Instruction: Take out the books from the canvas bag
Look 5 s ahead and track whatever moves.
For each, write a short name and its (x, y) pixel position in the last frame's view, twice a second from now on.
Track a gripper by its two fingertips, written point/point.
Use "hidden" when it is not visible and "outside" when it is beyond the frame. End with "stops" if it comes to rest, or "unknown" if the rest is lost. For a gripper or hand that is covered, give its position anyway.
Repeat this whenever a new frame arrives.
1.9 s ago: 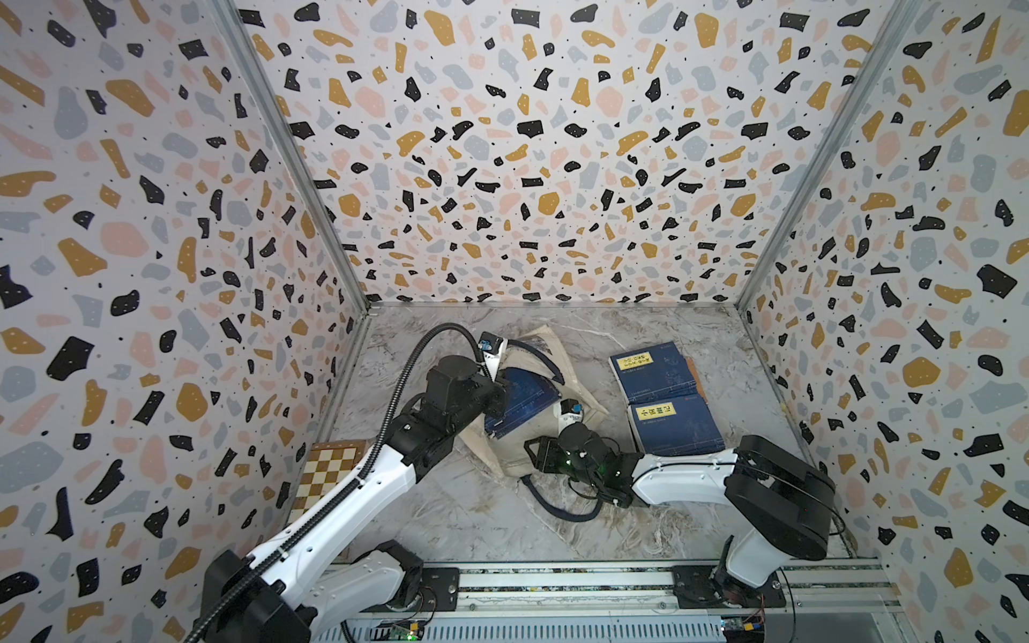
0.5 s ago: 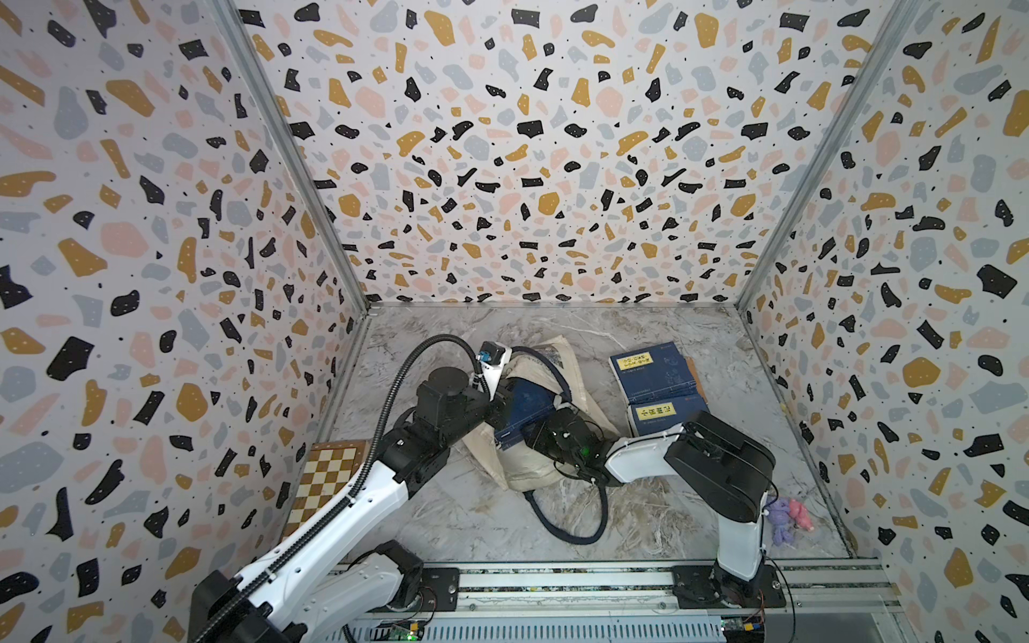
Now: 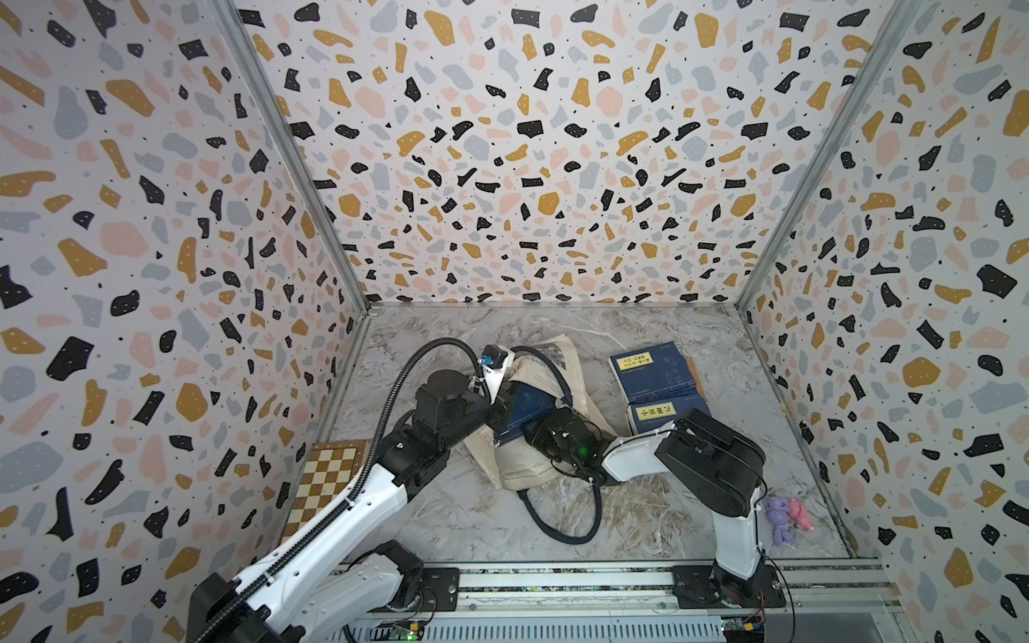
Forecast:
robot's right gripper: (522, 425)/(531, 432) (525, 417)/(532, 421) (520, 406)/(528, 410) (525, 409)/(527, 410) (531, 415)/(534, 416) (535, 424)/(547, 429) (532, 427)/(543, 433) (524, 424)/(527, 425) (525, 417)/(527, 418) (532, 427)/(535, 428) (535, 430)/(537, 429)

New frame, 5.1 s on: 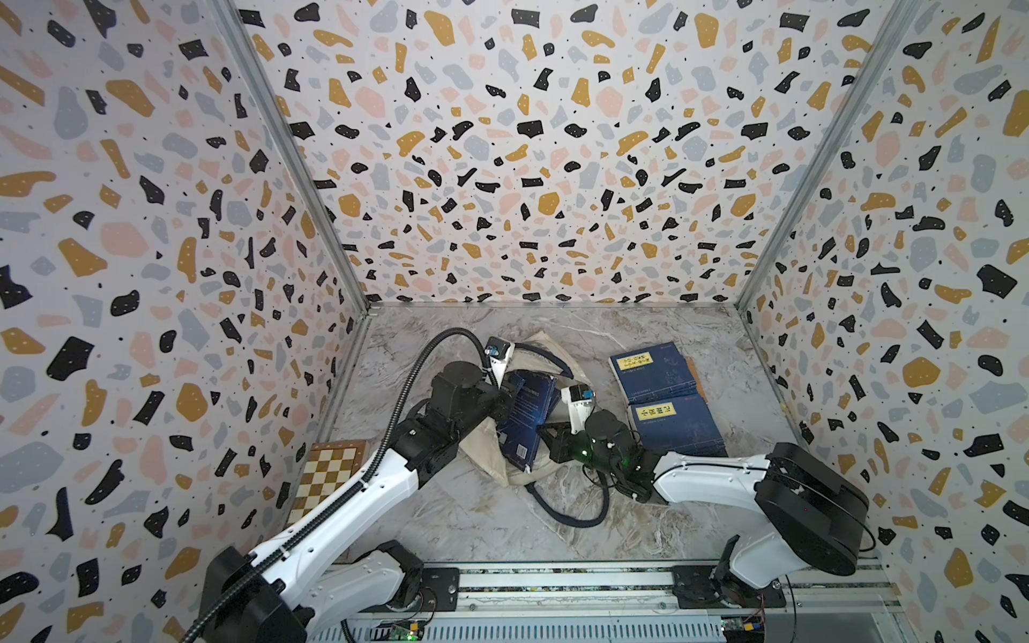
indigo book with white text: (524, 418) (527, 421) (539, 424) (535, 427) (532, 428) (528, 425) (523, 419) (524, 419) (538, 426) (584, 418) (668, 382)
robot's right gripper: (536, 430)/(538, 430) (542, 434)/(545, 433) (555, 436)/(558, 436) (554, 440)/(557, 440) (545, 444)/(556, 444) (537, 437)/(548, 440) (520, 425)/(529, 428) (517, 424)/(520, 425) (538, 431)/(540, 431) (585, 429)/(587, 428) (663, 392)/(665, 393)

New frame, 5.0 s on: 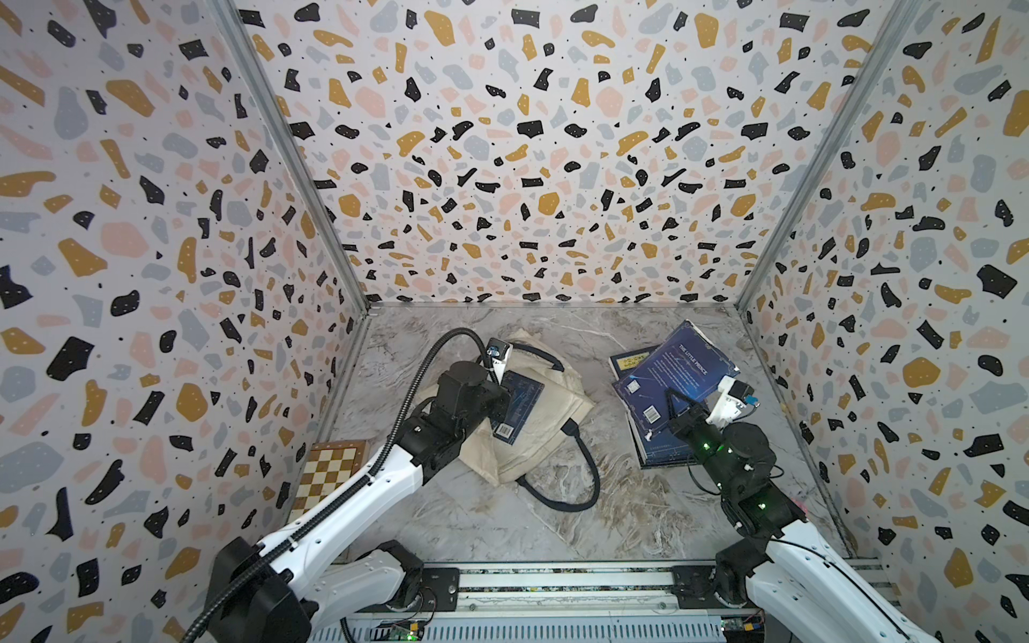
cream canvas bag with dark handles: (516, 412) (516, 412) (516, 412) (516, 412) (516, 412) (516, 412) (516, 412) (519, 413) (523, 415) (529, 428) (531, 432)
indigo book with white text: (674, 379) (679, 412) (683, 425) (683, 429) (679, 427) stops
blue book with two white codes: (513, 407) (513, 407) (513, 407) (513, 407) (513, 407) (513, 407) (514, 407) (519, 409) (524, 412) (529, 429) (527, 437)
robot's right gripper: (666, 391)/(668, 392) (674, 419)/(675, 421) (678, 433)/(679, 436) (679, 432)/(680, 445) (673, 427)/(678, 450) (664, 431)/(672, 455) (661, 438)/(674, 458) (587, 450)/(605, 453) (545, 458)/(565, 461) (531, 451)/(550, 456) (535, 450)/(549, 457)

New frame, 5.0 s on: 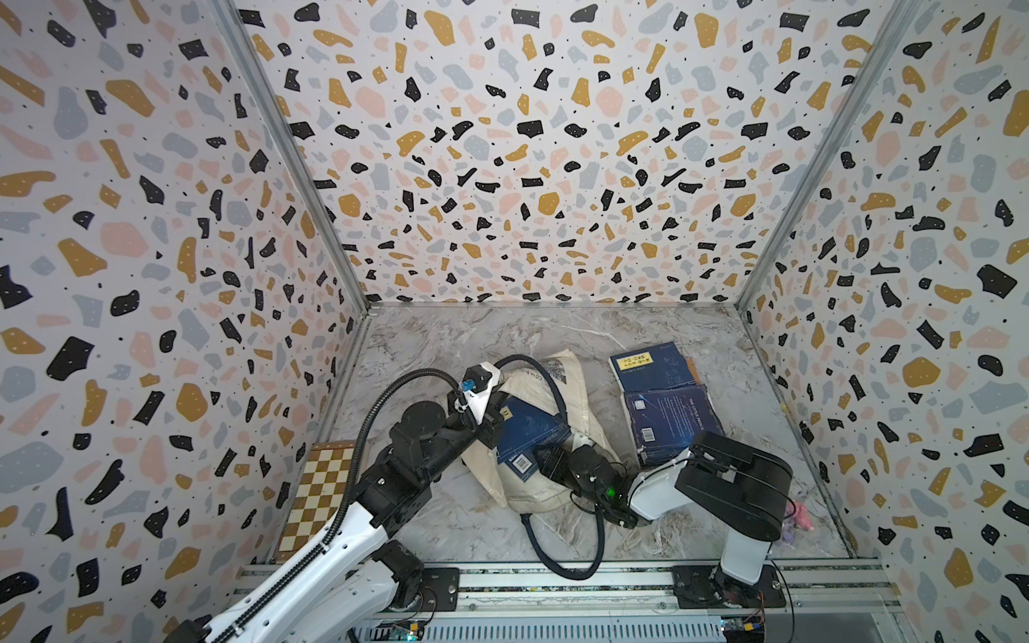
blue book with two white codes: (527, 437) (523, 432) (524, 430) (525, 427) (527, 428) (530, 435) (533, 439) (535, 443) (538, 443) (553, 432) (581, 412)
robot's right gripper: (535, 450)/(549, 457) (529, 438)/(537, 443) (528, 438)/(530, 439) (533, 441)/(535, 441) (535, 438)/(538, 438) (538, 447)/(541, 447) (542, 452)/(545, 451) (544, 456)/(546, 455) (548, 459)/(551, 457) (566, 449)/(568, 448) (597, 433)/(600, 431)

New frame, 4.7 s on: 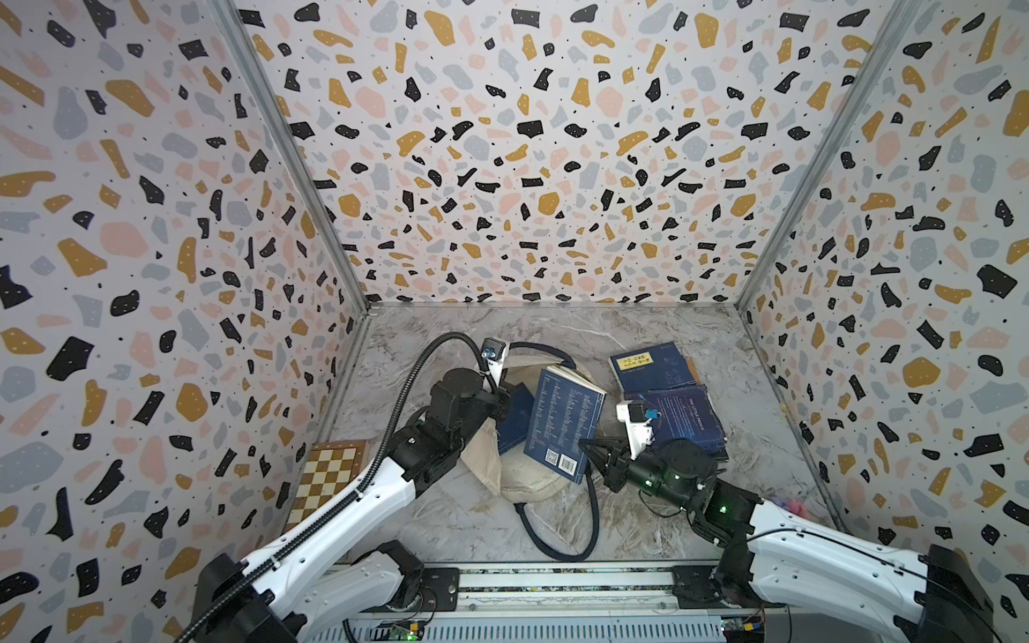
blue book with two white codes: (564, 423) (595, 402) (621, 386) (642, 379) (662, 373) (658, 374) (655, 373) stops
robot's right gripper: (580, 442)/(582, 440) (607, 425)/(609, 423) (665, 378)/(667, 379) (674, 365)/(675, 367) (664, 378)/(665, 382) (661, 381)/(661, 384) (655, 375)/(657, 384) (654, 376)/(656, 390) (654, 370)/(657, 384) (645, 372)/(650, 385) (613, 410)/(622, 418)

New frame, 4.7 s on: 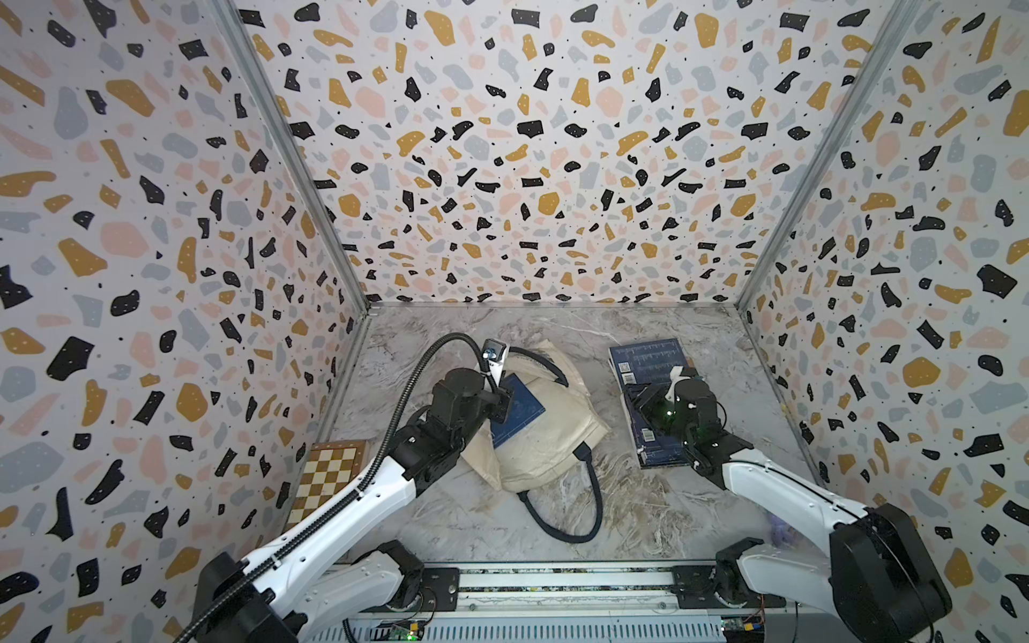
robot's left gripper: (502, 371)/(503, 372) (502, 371)/(503, 372) (503, 371)/(504, 371) (505, 374)/(506, 374) (510, 380)/(511, 380) (515, 385)/(516, 386) (518, 385)/(519, 386) (519, 385)/(520, 386) (519, 386)/(520, 387) (516, 378)/(518, 379) (512, 372)/(513, 373)
robot's right gripper: (625, 386)/(633, 398) (592, 446)/(602, 451) (549, 470)/(562, 473) (521, 466)/(535, 470) (515, 453)/(528, 460) (512, 442)/(523, 452) (514, 422)/(524, 431) (510, 412)/(519, 418) (515, 418)/(521, 423) stops

